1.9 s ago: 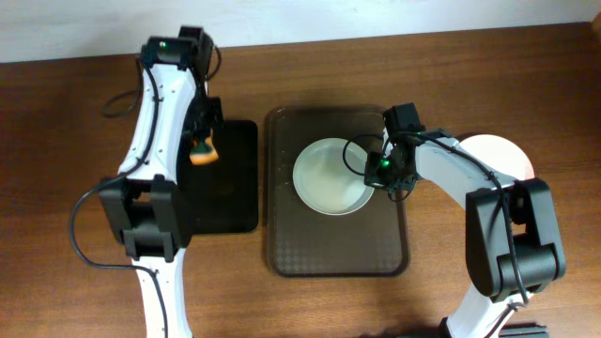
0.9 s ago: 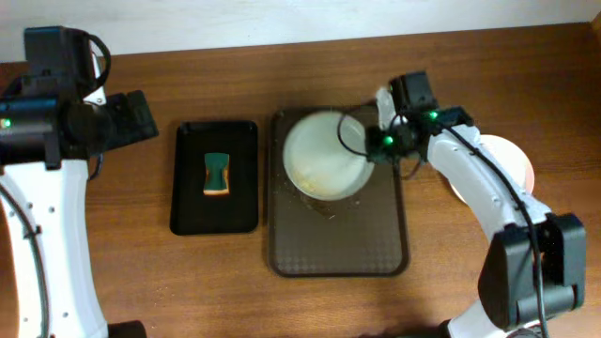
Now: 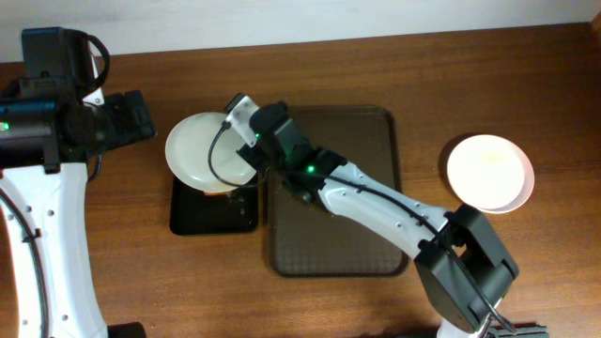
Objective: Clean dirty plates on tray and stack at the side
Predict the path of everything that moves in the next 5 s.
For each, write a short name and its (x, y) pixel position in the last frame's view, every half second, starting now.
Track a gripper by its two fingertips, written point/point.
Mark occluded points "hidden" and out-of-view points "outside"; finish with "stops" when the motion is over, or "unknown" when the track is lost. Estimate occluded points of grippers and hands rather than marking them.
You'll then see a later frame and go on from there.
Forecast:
white plate: (211, 152) (199, 141) (337, 114) (462, 141) (490, 169) (491, 173) stops
robot's right gripper: (243, 125)/(244, 124) (231, 117)/(231, 117) (363, 98)/(363, 98) (527, 174)/(528, 174) (510, 176)/(524, 196) (438, 170)/(488, 156) (448, 235)/(513, 211) (424, 212)/(477, 201) (418, 205)/(469, 195) stops

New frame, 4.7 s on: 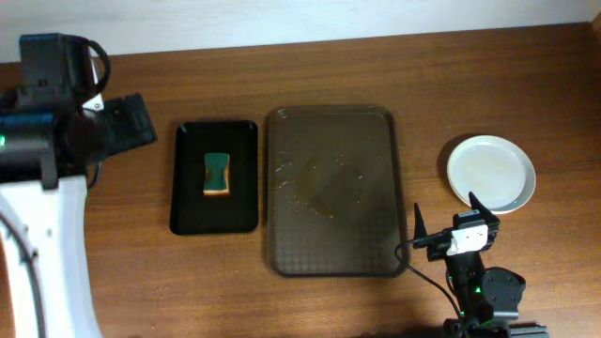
robot's left gripper: (77, 139)/(140, 120) (102, 167)/(160, 149) (107, 229)/(156, 210) (128, 233)/(173, 215) stops

